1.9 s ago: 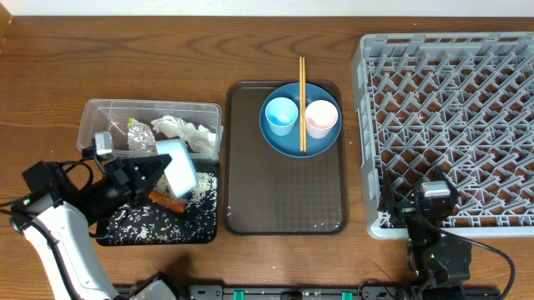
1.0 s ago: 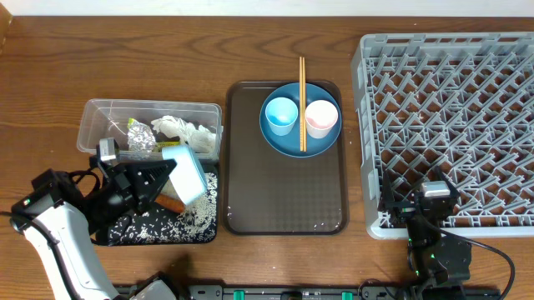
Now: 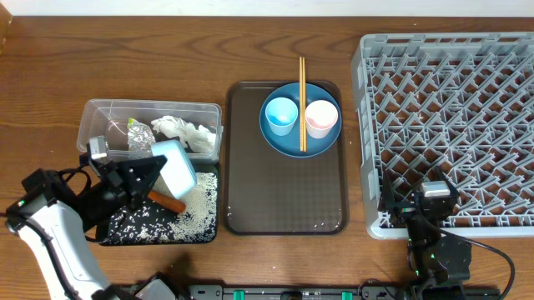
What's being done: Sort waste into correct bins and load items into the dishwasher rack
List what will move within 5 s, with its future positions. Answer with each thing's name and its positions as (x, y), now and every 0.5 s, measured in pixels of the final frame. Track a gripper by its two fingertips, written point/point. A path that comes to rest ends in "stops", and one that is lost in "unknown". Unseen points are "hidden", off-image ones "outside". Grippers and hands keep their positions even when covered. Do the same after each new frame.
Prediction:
light blue bowl: (174, 168) (178, 176) (178, 178) (174, 179) (157, 178) (173, 181) (204, 183) (226, 191) (241, 196) (248, 192) (255, 185)
robot's left gripper: (166, 161)/(166, 160) (169, 166)/(169, 166) (169, 167)/(168, 166) (167, 168)/(167, 168) (152, 164)/(152, 163) (188, 171)/(189, 171) (222, 177)/(223, 177) (251, 189)/(252, 189) (261, 197)/(262, 198) (266, 192)/(267, 192) (273, 185)/(274, 185)

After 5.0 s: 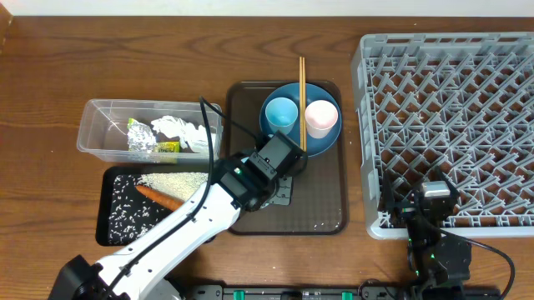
light blue bowl: (255, 185) (262, 193) (274, 203) (273, 198) stops
robot's left gripper: (273, 185)/(274, 185) (278, 195)/(279, 195) (274, 196)/(295, 200) (223, 155)/(256, 153) (178, 160)/(224, 152) stops
robot's right gripper: (386, 172)/(433, 168) (386, 172)/(433, 168) (386, 172)/(433, 168) (386, 172)/(433, 168) (386, 172)/(433, 168) (386, 172)/(433, 168) (386, 172)/(433, 168) (386, 172)/(433, 168) (383, 176)/(428, 173) (401, 183)/(452, 179) (390, 161)/(412, 160)

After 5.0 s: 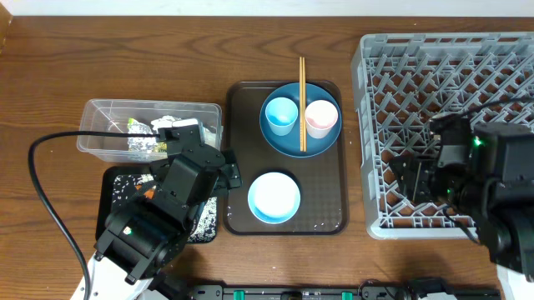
light blue bowl: (274, 197) (274, 197) (274, 197) (274, 197) (274, 197) (276, 199) (279, 201) (309, 176) (353, 153) (401, 134) (427, 113)
robot's right gripper: (390, 161)/(412, 160) (358, 161)/(364, 160) (314, 171)/(323, 168) (295, 191)/(306, 187) (295, 196)/(300, 194) (298, 194)/(299, 193) (301, 194)/(301, 194) (310, 175)/(310, 175) (392, 145)/(392, 145) (434, 136)/(434, 136) (466, 108)/(466, 108)

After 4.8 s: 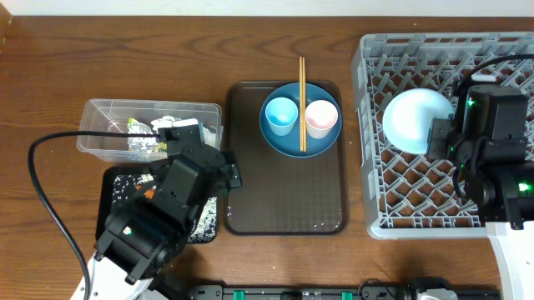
light blue bowl: (418, 121) (441, 100) (470, 90) (489, 85) (491, 78) (491, 68) (507, 54) (510, 41) (500, 53) (490, 65) (481, 80)
robot's right gripper: (452, 120)/(452, 120) (481, 98)/(481, 98) (506, 97)/(506, 97) (530, 98)/(530, 98) (532, 88)/(532, 88) (525, 74)/(525, 74) outside outside (521, 49)/(521, 49) (494, 63)/(501, 59) (457, 78)/(480, 61)

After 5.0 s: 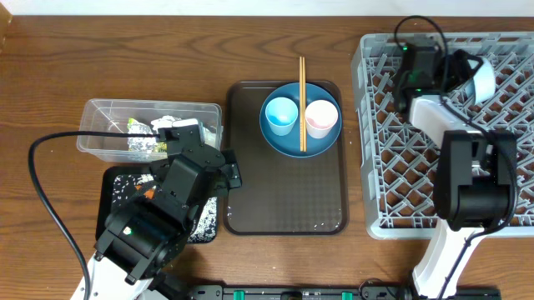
robot's left gripper: (180, 159)/(227, 152) (180, 159)/(227, 151) (180, 159)/(227, 152) (180, 159)/(227, 152) (180, 159)/(227, 152) (180, 159)/(227, 152) (180, 159)/(227, 152) (180, 159)/(227, 152) (184, 150)/(231, 142) (237, 119)/(261, 114) (258, 89)/(277, 84)
robot's right gripper: (457, 78)/(480, 61) (433, 79)/(458, 66) (377, 105)/(399, 101) (363, 148)/(382, 148) (371, 157)/(394, 155) (378, 180)/(402, 176) (376, 179)/(403, 175) (375, 183)/(406, 178) (372, 186)/(409, 180) stops

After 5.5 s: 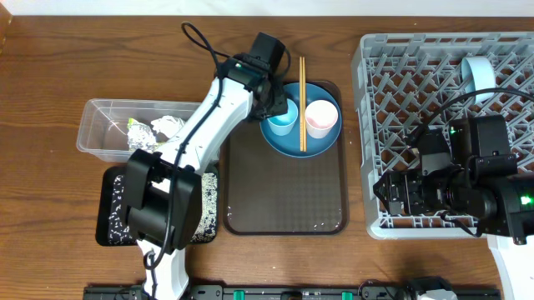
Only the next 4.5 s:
light blue cup: (281, 116) (279, 118) (281, 118) (283, 119) (283, 119) (283, 119) (283, 119) (272, 98) (289, 95) (319, 122)
robot's left gripper: (262, 112)/(278, 108) (262, 116)/(272, 114) (262, 113)/(274, 111) (265, 115)/(279, 112) (262, 119)/(276, 117) (263, 119)/(275, 117) (264, 122)/(273, 120) (258, 112)/(259, 112) (260, 95)/(261, 95) (296, 122)/(297, 122)
robot's right gripper: (375, 189)/(413, 183) (376, 191)/(414, 185) (376, 191)/(414, 185) (375, 191)/(414, 185) (376, 191)/(414, 185) (376, 191)/(414, 185) (376, 191)/(414, 185) (373, 191)/(417, 183) (343, 197)/(368, 165) (335, 168)/(354, 124)

